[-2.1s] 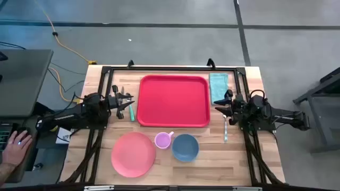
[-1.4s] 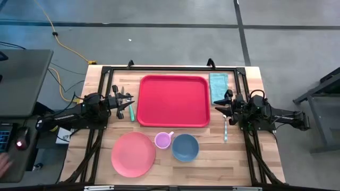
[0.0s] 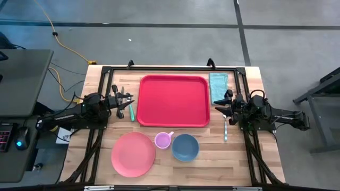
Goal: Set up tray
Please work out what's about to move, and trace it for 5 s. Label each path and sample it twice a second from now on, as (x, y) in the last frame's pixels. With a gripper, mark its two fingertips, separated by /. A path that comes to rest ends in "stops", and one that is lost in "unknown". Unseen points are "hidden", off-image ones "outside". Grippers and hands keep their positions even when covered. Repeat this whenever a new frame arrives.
robot's left gripper: (133, 96)/(134, 101) (133, 94)/(134, 99) (132, 93)/(133, 98) (132, 93)/(133, 98) (132, 93)/(133, 98) (131, 91)/(132, 96) (121, 85)/(123, 90) (106, 77)/(108, 83) stops
robot's right gripper: (215, 107)/(214, 103) (215, 107)/(214, 103) (215, 107)/(214, 103) (215, 107)/(214, 103) (215, 108)/(214, 103) (219, 100)/(218, 96) (229, 93)/(228, 89) (221, 85)/(221, 79) (199, 88)/(198, 82) (176, 105)/(174, 98) (166, 127)/(162, 115)

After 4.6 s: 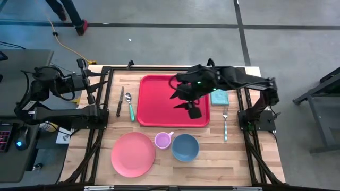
lilac cup: (164, 140) (164, 140) (164, 140) (164, 140) (164, 140) (164, 140) (164, 140) (163, 139) (163, 128) (171, 99) (190, 78)
robot's right gripper: (173, 109)/(171, 101) (165, 130)/(161, 119) (169, 142)/(165, 131) (164, 153)/(162, 142) (162, 155)/(160, 144) (161, 152)/(160, 142) (161, 150)/(161, 145) (161, 147)/(161, 147) (160, 137)/(160, 137) (167, 103)/(167, 103) (188, 75)/(188, 75)

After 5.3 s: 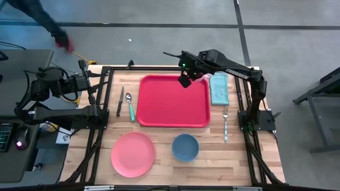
lilac cup: (199, 75) (198, 78) (201, 80) (202, 86) (199, 83) (198, 84) (197, 86) stops
robot's right gripper: (191, 75)/(192, 75) (189, 78)/(189, 78) (194, 81)/(194, 81) (196, 87)/(196, 87) (190, 82)/(190, 82) (190, 83)/(190, 83) (188, 86)/(188, 86) (189, 85)/(189, 85) (188, 86)/(188, 86) (187, 88)/(187, 88) (187, 89)/(189, 87)

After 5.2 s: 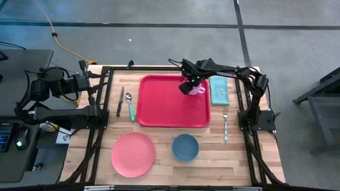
robot's left gripper: (109, 76)/(110, 83) (109, 76)/(110, 83) (107, 80)/(108, 87) (102, 90)/(102, 96) (101, 97)/(100, 103) stops
robot's right gripper: (187, 88)/(190, 85) (186, 83)/(190, 80) (174, 92)/(175, 88) (159, 134)/(161, 130) (152, 143)/(154, 140) (149, 141)/(151, 138) (146, 137)/(149, 134) (143, 147)/(146, 144) (149, 141)/(153, 137) (149, 144)/(154, 140) (147, 148)/(151, 144)

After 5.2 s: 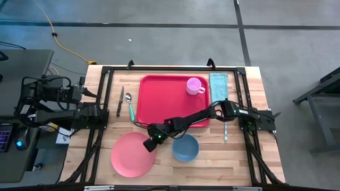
pink plate: (133, 154) (131, 156) (129, 157) (127, 158) (126, 159) (125, 158) (129, 151) (134, 144) (138, 138) (140, 137) (142, 136)
robot's right gripper: (146, 148)/(150, 145) (147, 149)/(149, 147) (146, 148)/(146, 148) (142, 147)/(146, 145) (140, 152)/(144, 150) (141, 152)/(142, 152) (139, 150)/(139, 150) (138, 134)/(138, 134) (143, 112)/(143, 112) (150, 96)/(150, 96) (158, 115)/(158, 115)

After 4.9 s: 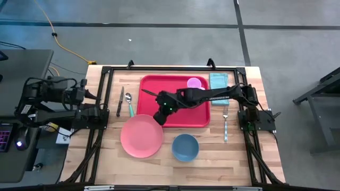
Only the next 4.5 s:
pink plate: (142, 136) (142, 136) (142, 136) (142, 136) (141, 139) (138, 138) (138, 124) (151, 101) (162, 92) (165, 98)
robot's right gripper: (158, 113)/(158, 113) (157, 125)/(160, 122) (156, 120)/(159, 117) (153, 123)/(156, 120) (146, 128)/(148, 126) (144, 122)/(144, 122) (146, 108)/(146, 108) (160, 82)/(160, 82) (171, 74)/(171, 74) (169, 83)/(169, 83)

